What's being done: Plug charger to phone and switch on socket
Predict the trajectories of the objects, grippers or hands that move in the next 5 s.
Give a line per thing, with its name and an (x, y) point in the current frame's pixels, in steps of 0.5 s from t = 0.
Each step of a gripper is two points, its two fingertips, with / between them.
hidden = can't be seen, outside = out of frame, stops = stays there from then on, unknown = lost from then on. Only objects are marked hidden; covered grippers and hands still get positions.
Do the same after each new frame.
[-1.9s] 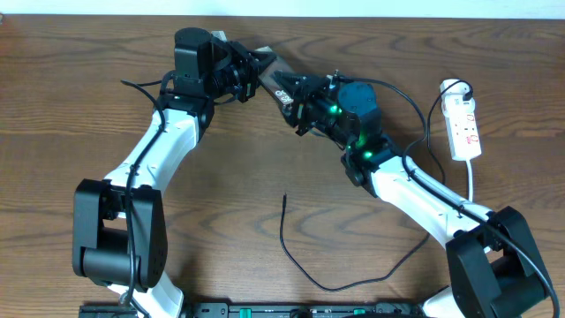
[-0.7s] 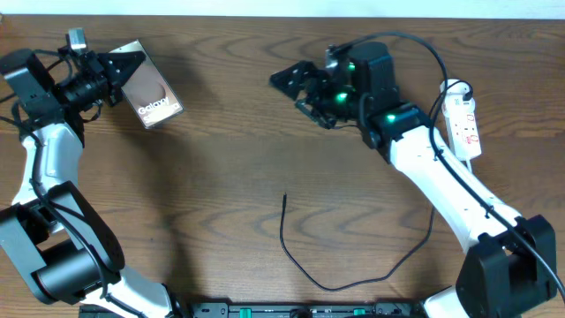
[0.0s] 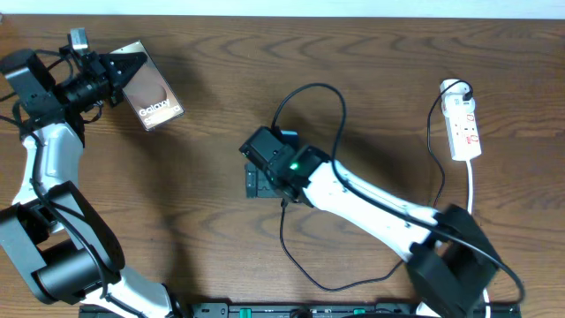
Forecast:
Galaxy smartphone: (148, 86) (149, 87) (150, 90) (151, 90) (151, 90) (151, 90) (151, 90) (151, 90) (171, 89) (194, 85) (201, 74)
black charging cable: (381, 217) (381, 217) (381, 217) (381, 217) (381, 217) (381, 217) (373, 203) (370, 185) (362, 188) (353, 186) (349, 182)
robot's left gripper: (145, 58)/(145, 57) (145, 58)/(145, 57) (148, 63)/(147, 62) (148, 63)/(147, 62) (148, 63)/(147, 62) (148, 63)/(147, 62) (148, 63)/(147, 62) (148, 63)/(148, 62) (171, 62)/(171, 61) (201, 58)/(202, 57) (209, 54)/(210, 53)
robot's right gripper: (256, 184)/(296, 185) (267, 202)/(300, 203) (270, 211)/(292, 211) (272, 216)/(291, 217) (275, 209)/(291, 211) (284, 208)/(284, 208) (268, 184)/(268, 184) (279, 137)/(279, 137) (265, 153)/(265, 153) (244, 152)/(244, 152) (237, 152)/(237, 152)

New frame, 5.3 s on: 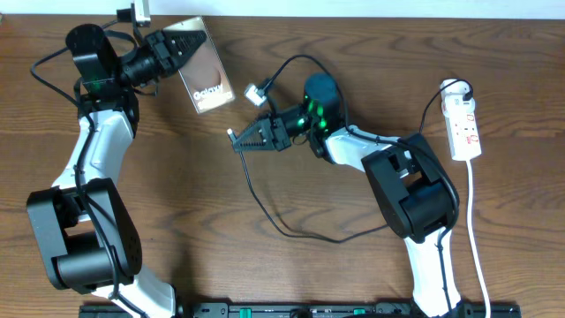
Galaxy smartphone: (200, 64) (205, 63) (212, 63) (216, 65) (221, 66) (221, 67) (221, 68) (220, 67) (221, 67) stops
robot's left gripper: (203, 36)/(204, 36) (207, 33)/(207, 33) (214, 33)/(215, 33) (217, 35)/(218, 34) (226, 36)/(226, 36) (227, 38)/(227, 37) (227, 38)/(227, 38) (227, 38)/(227, 37) (230, 38)/(230, 37) stops
robot's right gripper: (236, 147)/(236, 147) (241, 131)/(241, 131) (241, 130)/(241, 130) (241, 129)/(241, 129) (241, 129)/(241, 129) (241, 129)/(241, 129) (241, 130)/(241, 130) (240, 127)/(240, 127) (240, 126)/(240, 126) (243, 122)/(243, 122) (244, 122)/(244, 122)

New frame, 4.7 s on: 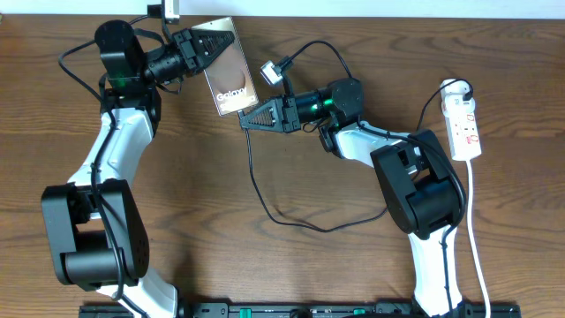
Galaxy smartphone: (225, 66) (226, 68) (207, 70) (188, 72) (193, 83) (209, 104) (225, 125) (236, 142) (237, 148) (237, 150) (235, 152)
black charging cable: (350, 171) (350, 172) (343, 172) (337, 172) (339, 177) (347, 187) (356, 196) (361, 203) stops
robot's left gripper: (232, 37)/(232, 37) (235, 39)/(235, 39) (210, 39)/(210, 38) (190, 44)/(190, 43) (190, 45)/(190, 44) (200, 75)/(201, 74) (230, 105)/(231, 104) (241, 127)/(242, 126) (241, 132)/(242, 131) (241, 132)/(243, 131) (240, 134)/(247, 130)
robot's right gripper: (244, 122)/(244, 122) (248, 111)/(246, 111) (250, 108)/(247, 108) (256, 103)/(264, 116) (304, 91)/(324, 107) (356, 70)/(395, 82) (364, 73)/(405, 86) (365, 78)/(405, 92) stops

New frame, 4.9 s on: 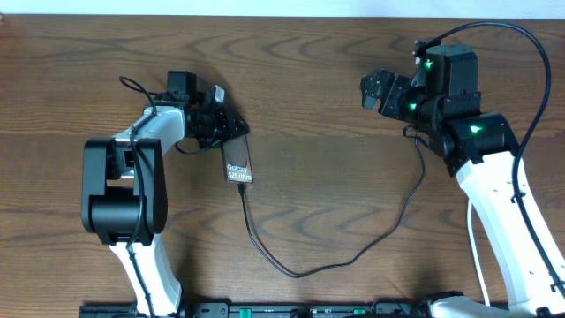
robot's left gripper: (240, 134)/(247, 130) (234, 139)/(245, 132) (224, 140)/(238, 132) (219, 139)/(241, 127) (210, 138)/(239, 124) (193, 93)/(227, 82) (186, 87)/(222, 77) stops
robot's right gripper: (364, 82)/(405, 96) (364, 83)/(405, 96) (364, 83)/(405, 96) (364, 83)/(405, 96) (364, 83)/(405, 97) (364, 91)/(405, 104) (417, 73)/(456, 95) (446, 88)/(487, 111) (445, 91)/(486, 112) (442, 97)/(480, 116) (460, 115)/(496, 131)

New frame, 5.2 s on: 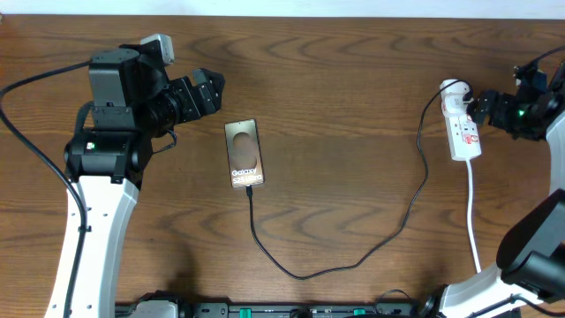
robot's right gripper: (470, 108)/(509, 120) (449, 119)/(482, 127) (446, 115)/(478, 118) (450, 108)/(481, 110) (443, 113)/(472, 117) (442, 112)/(470, 115) (442, 112)/(469, 117) (442, 112)/(468, 117) (448, 105)/(481, 112) (451, 99)/(484, 107) (438, 105)/(468, 112)

